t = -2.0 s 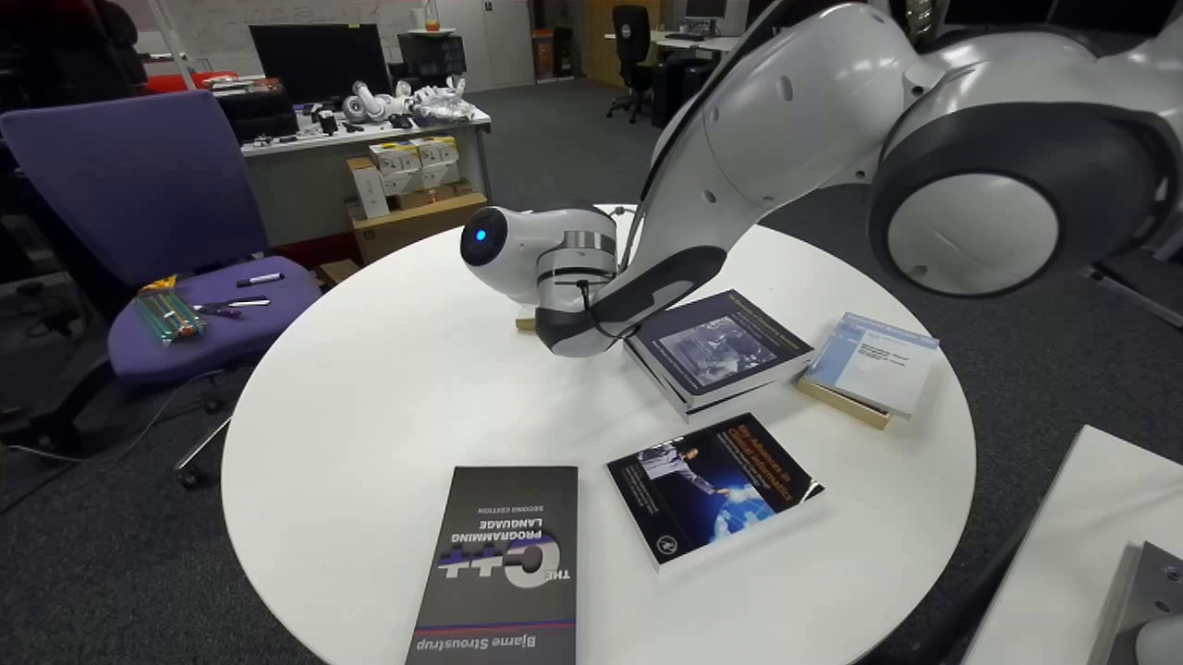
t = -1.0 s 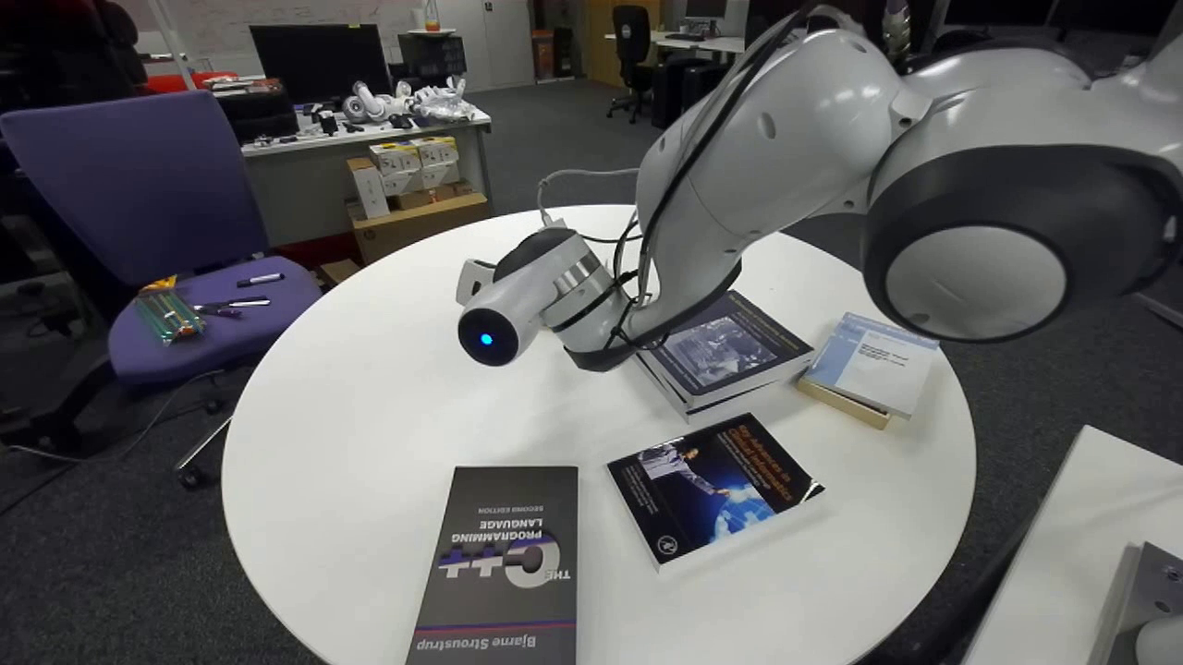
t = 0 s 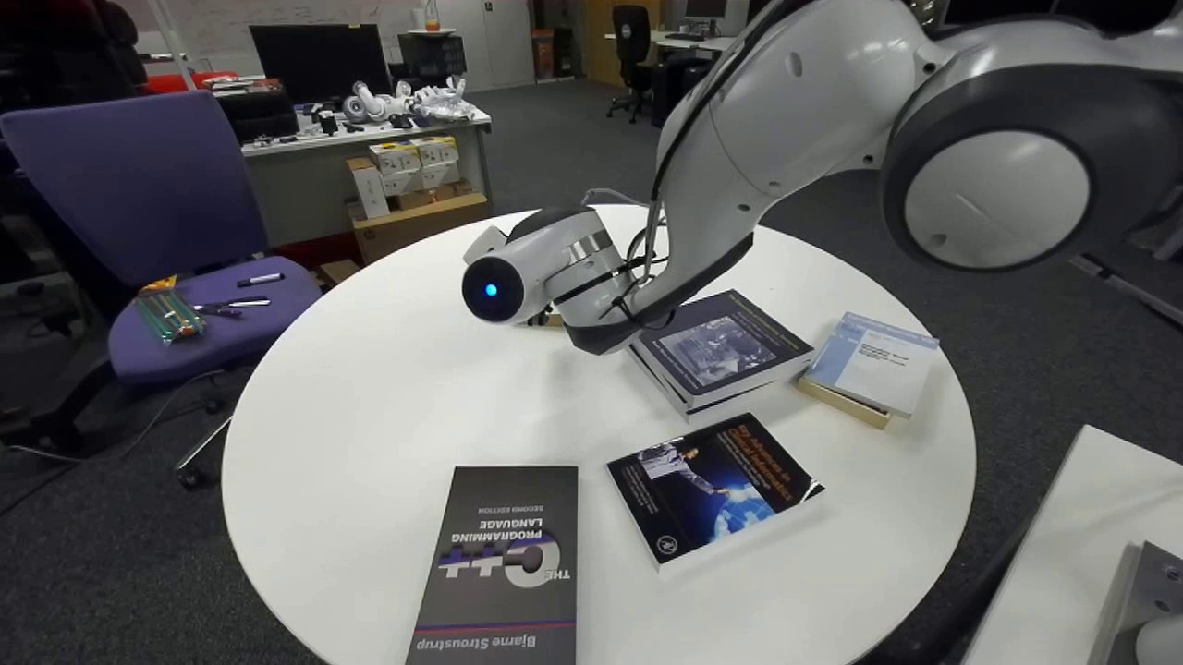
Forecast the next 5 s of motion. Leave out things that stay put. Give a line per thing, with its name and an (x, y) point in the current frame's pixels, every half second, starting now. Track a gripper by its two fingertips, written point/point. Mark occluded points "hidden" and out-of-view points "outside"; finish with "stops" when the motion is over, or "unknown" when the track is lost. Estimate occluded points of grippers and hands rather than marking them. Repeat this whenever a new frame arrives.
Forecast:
gripper: (541, 260)/(543, 301) (590, 274)/(576, 318) (599, 305)/(578, 329) (579, 316)/(568, 323) (584, 301)/(553, 320) (584, 300)/(555, 332) (581, 291)/(562, 329) (581, 264)/(569, 306) (580, 261)/(570, 304) (573, 266)/(564, 309) (566, 271)/(557, 314)

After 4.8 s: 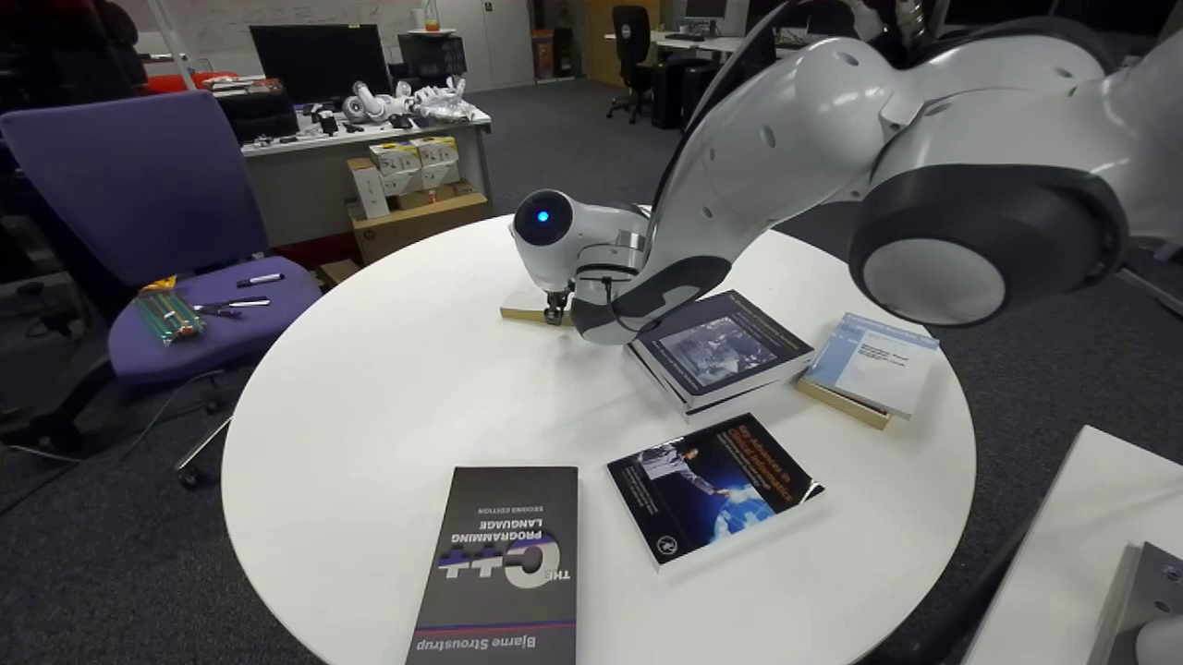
gripper: (566, 270)/(557, 314) (571, 269)/(562, 313) (579, 265)/(570, 308) (588, 263)/(579, 305) (596, 262)/(586, 305) (588, 260)/(579, 303) (578, 256)/(573, 299) (575, 245)/(577, 289) (577, 246)/(577, 290) (574, 258)/(571, 301) (567, 271)/(563, 306)

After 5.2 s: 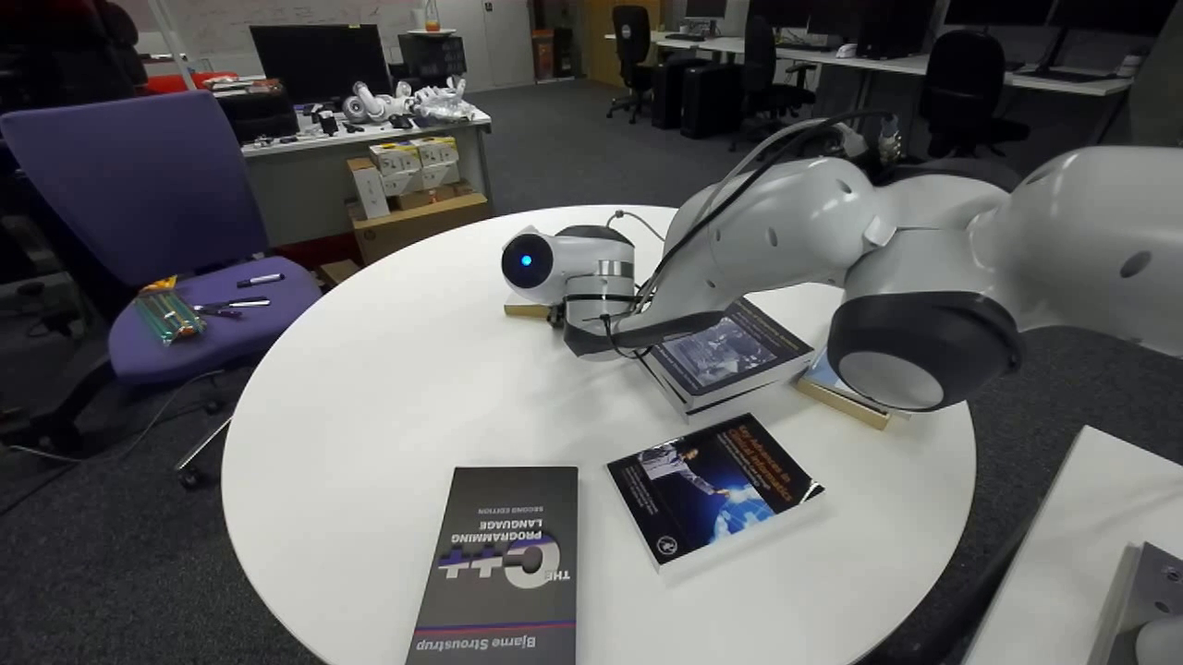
cream paperback book: (545, 290) (545, 290) (545, 288) (544, 285) (542, 279) (529, 257) (511, 229) (476, 257) (463, 276) (469, 289) (497, 279)
gripper: (565, 278)/(562, 303) (564, 267)/(560, 299) (565, 274)/(563, 288) (564, 280)/(564, 281) (560, 276)/(560, 277) (550, 232)/(550, 232) (543, 194)/(543, 195) (505, 219)/(504, 219) (480, 259)/(479, 260) (499, 266)/(498, 266) (536, 253)/(535, 254)

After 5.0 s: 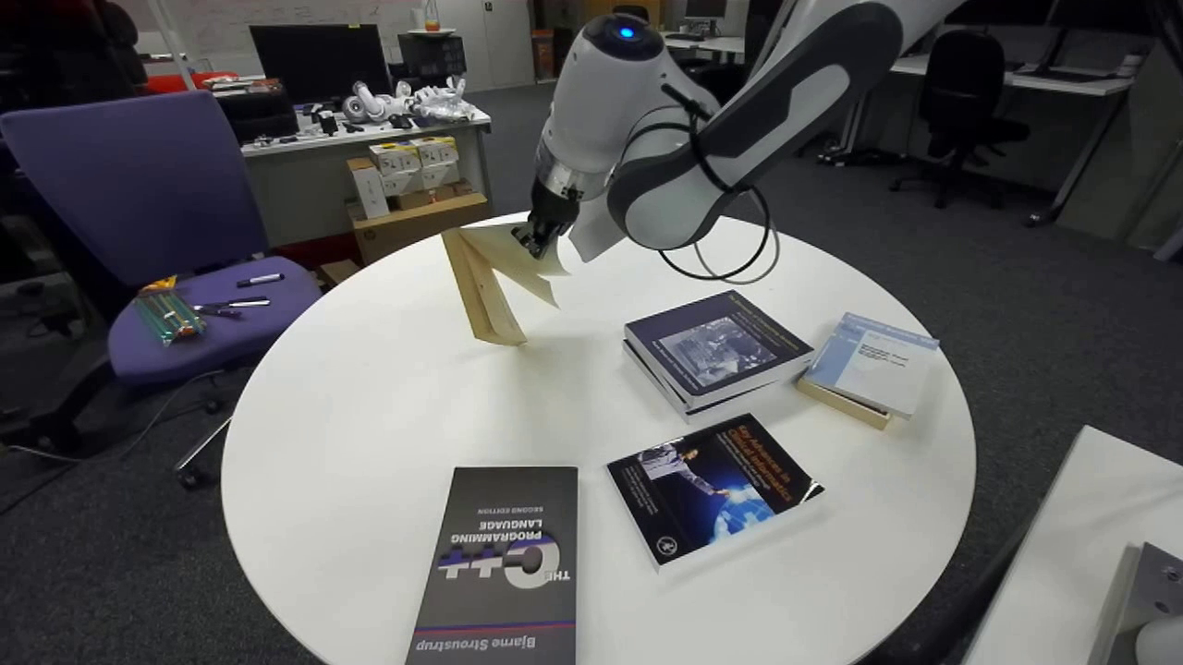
cream paperback book: (497, 279) (551, 249) (573, 236) (598, 239) (625, 248) (685, 246) (731, 228) (756, 245) (738, 239) (751, 247) (762, 257)
gripper: (536, 253)/(535, 254) (590, 222)/(589, 223) (618, 204)/(617, 205) (625, 238)/(625, 239) (669, 222)/(668, 222) (749, 198)/(748, 199) (793, 156)/(792, 157) (797, 180)/(796, 181) (778, 170)/(778, 172) (786, 174)/(785, 175) (799, 177)/(798, 179)

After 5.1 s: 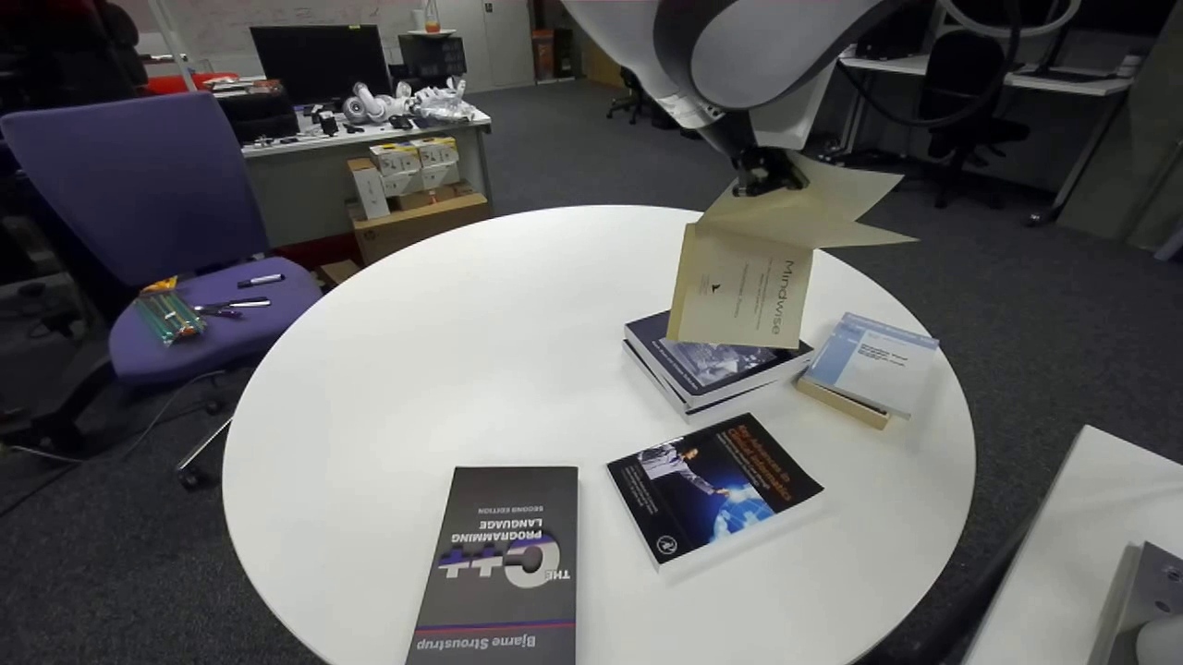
cream paperback book: (763, 259) (782, 287) (763, 308) (738, 303) (716, 298) (717, 300) (720, 297) (742, 307) (737, 310) (725, 312) (713, 314)
gripper: (800, 181)/(799, 182) (806, 219)/(806, 220) (767, 242)/(767, 243) (724, 230)/(724, 232) (721, 241)/(721, 242) (715, 245)/(715, 246) (702, 248)/(701, 249) (730, 280)/(730, 281) (748, 272)/(748, 274) (731, 287)/(731, 288) (682, 309)/(682, 310)

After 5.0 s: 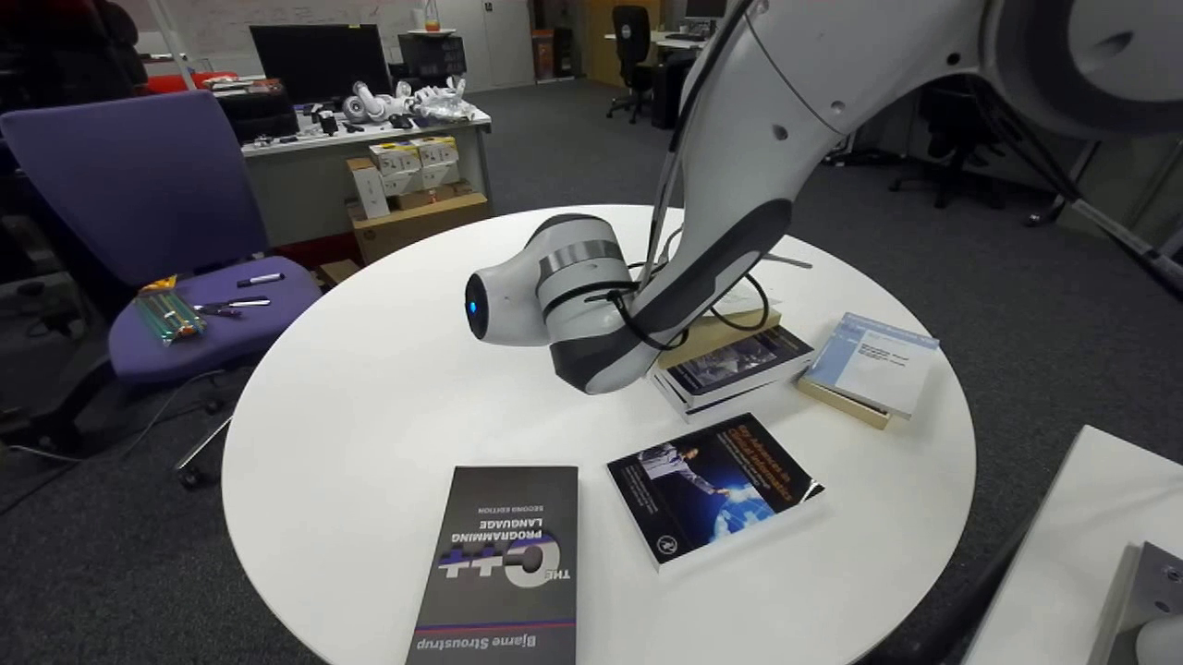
gripper: (682, 309)/(682, 310) (684, 327)/(684, 328) (704, 334)/(704, 335) (703, 337)/(703, 338) (703, 336)/(703, 337) (703, 327)/(704, 328) (703, 327)/(704, 328) (698, 335)/(698, 336) (696, 342)/(697, 343) (696, 340)/(697, 347) (690, 317)/(693, 356)

